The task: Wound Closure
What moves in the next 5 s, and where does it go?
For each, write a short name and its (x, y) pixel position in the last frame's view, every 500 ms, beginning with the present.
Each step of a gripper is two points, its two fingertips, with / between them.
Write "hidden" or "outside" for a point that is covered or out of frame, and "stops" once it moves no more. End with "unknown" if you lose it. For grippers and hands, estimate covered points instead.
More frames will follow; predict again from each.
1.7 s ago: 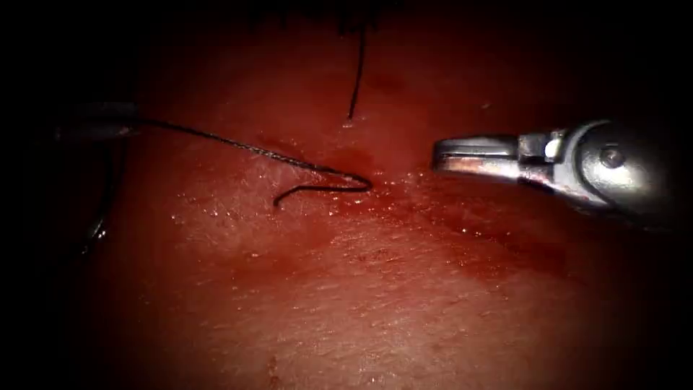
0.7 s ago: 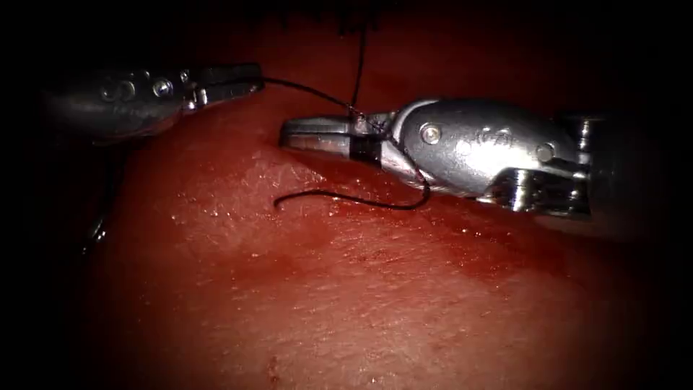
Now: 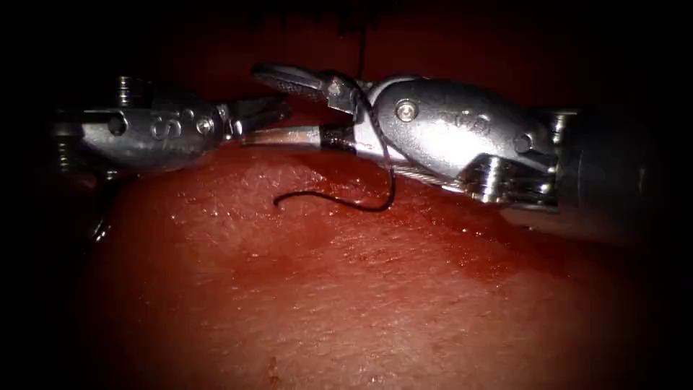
black suture thread: (303, 130) (290, 145) (276, 160) (270, 149) (263, 138) (263, 145) (266, 155) (279, 159) (293, 161) (304, 156) (311, 148)
left gripper: (287, 102)/(289, 113) (264, 120)/(267, 134) (241, 138)/(246, 155) (255, 105)/(258, 120) (268, 72)/(269, 86) (267, 82)/(268, 96) (265, 105)/(265, 119) (271, 134)/(270, 148) (274, 159)/(273, 172) (269, 164)/(269, 177) (284, 146)/(285, 159)
right gripper: (253, 70)/(243, 140) (258, 70)/(239, 145) (262, 70)/(236, 149) (233, 110)/(217, 170) (205, 149)/(199, 191) (196, 147)/(192, 199) (197, 136)/(193, 203) (218, 134)/(213, 200) (238, 129)/(231, 190) (250, 111)/(240, 151) (268, 88)/(250, 131)

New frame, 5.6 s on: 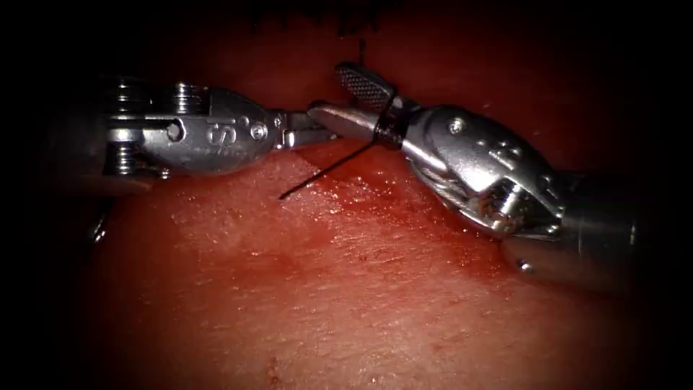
black suture thread: (325, 141) (321, 137) (319, 136) (322, 140) (322, 141) (312, 126) (295, 112) (291, 105) (297, 100) (301, 114) (306, 129)
left gripper: (336, 121)/(338, 135) (356, 113)/(357, 126) (367, 110)/(368, 123) (359, 122)/(360, 135) (339, 135)/(341, 150) (317, 125)/(319, 139) (297, 78)/(298, 91) (294, 33)/(294, 45) (301, 2)/(301, 11) outside outside
right gripper: (339, 68)/(310, 109) (357, 54)/(318, 88) (366, 45)/(319, 77) (363, 47)/(329, 69) (352, 46)/(344, 53) (337, 49)/(327, 58) (304, 72)/(292, 80) (289, 102)/(276, 109) (295, 133)/(281, 140) (265, 167)/(251, 173) (236, 200)/(221, 206)

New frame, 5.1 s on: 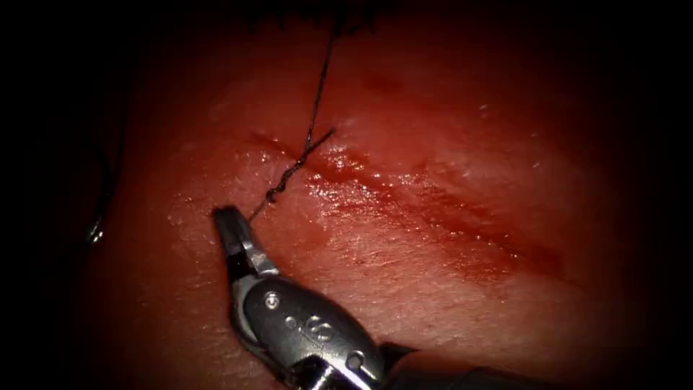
black suture thread: (306, 132) (306, 135) (306, 138) (306, 141) (285, 124) (268, 148) (267, 155) (269, 154) (270, 153) (268, 150) (266, 147)
left gripper: outside outside outside outside (225, 44)/(225, 55) (221, 107)/(222, 123) (236, 116)/(238, 132) (257, 107)/(258, 122) (272, 100)/(273, 113) (263, 98)/(264, 112) (254, 96)/(255, 110)
right gripper: (231, 207)/(215, 212) (241, 215)/(203, 241) (251, 222)/(190, 269) (261, 230)/(178, 298) (259, 148)/(249, 162) (261, 87)/(253, 100) (251, 109)/(247, 122) (239, 148)/(241, 161) (231, 181)/(240, 197) (238, 190)/(261, 217) (244, 198)/(281, 237)

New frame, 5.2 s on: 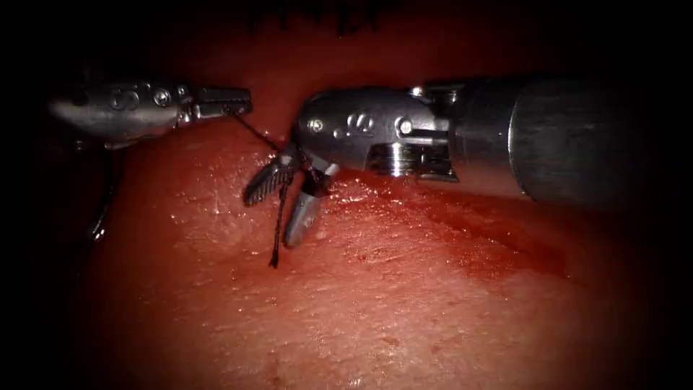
black suture thread: (265, 146) (260, 155) (249, 177) (233, 203) (233, 218) (233, 233) (236, 239) (237, 237) (241, 216) (252, 179) (264, 141)
left gripper: (250, 95)/(251, 109) (240, 116)/(241, 131) (207, 185)/(209, 200) (162, 260)/(166, 276) (140, 305)/(145, 320) (118, 350)/(123, 364) (115, 362)/(120, 377) (108, 362)/(113, 376) (116, 316)/(122, 331) (153, 212)/(157, 230) (189, 109)/(192, 129)
right gripper: (247, 202)/(289, 245) (258, 227)/(268, 235) (269, 193)/(278, 202) (286, 147)/(295, 158) (309, 131)/(316, 143) (331, 115)/(337, 128) (338, 115)/(342, 131) (362, 98)/(363, 113) (372, 76)/(372, 88) (332, 87)/(329, 101) (291, 98)/(286, 114)

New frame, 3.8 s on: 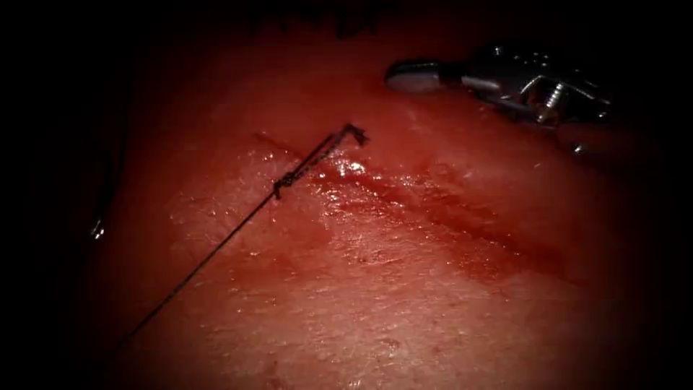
black suture thread: (236, 231) (248, 194) (259, 156) (271, 119) (280, 121) (290, 123) (298, 127) (290, 141) (283, 155) (281, 165) (288, 152)
left gripper: (102, 358)/(108, 372) (138, 254)/(143, 270) (175, 150)/(178, 169) (211, 47)/(213, 68) (237, 56)/(237, 75) (262, 66)/(260, 81) (283, 82)/(279, 96) (280, 126)/(278, 140) (279, 165)/(277, 179) (287, 173)/(284, 188) (297, 150)/(293, 165)
right gripper: (388, 71)/(389, 83) (348, 82)/(346, 96) (308, 93)/(303, 109) (267, 104)/(260, 121) (254, 108)/(245, 139) (241, 113)/(230, 156) (231, 113)/(218, 166) (256, 97)/(235, 134) (282, 87)/(247, 113) (308, 98)/(245, 127) (324, 103)/(267, 124)

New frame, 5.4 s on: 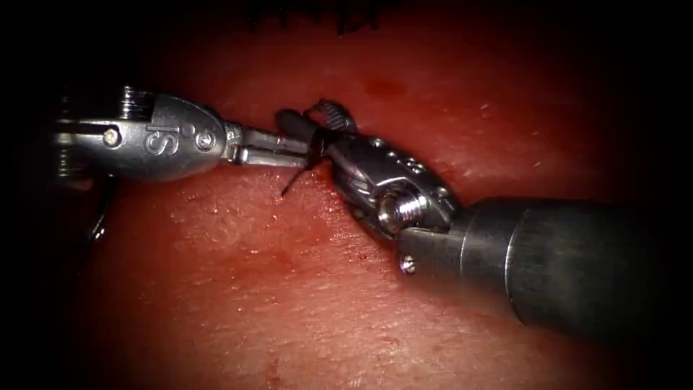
black suture thread: (292, 152) (283, 147) (273, 143) (276, 124) (303, 119) (304, 125) (305, 130) (305, 135) (301, 130) (297, 124) (294, 120)
left gripper: (310, 148)/(306, 163) (287, 140)/(285, 154) (265, 132)/(263, 146) (297, 74)/(296, 87) (363, 16)/(361, 30) outside outside outside outside outside outside
right gripper: (323, 103)/(278, 116) (305, 105)/(277, 114) (288, 106)/(276, 112) (273, 130)/(260, 137) (287, 153)/(272, 157) (286, 165)/(270, 169) (284, 178)/(267, 182) (283, 191)/(265, 194) (271, 177)/(255, 182) (260, 164)/(244, 169) (251, 154)/(236, 161)

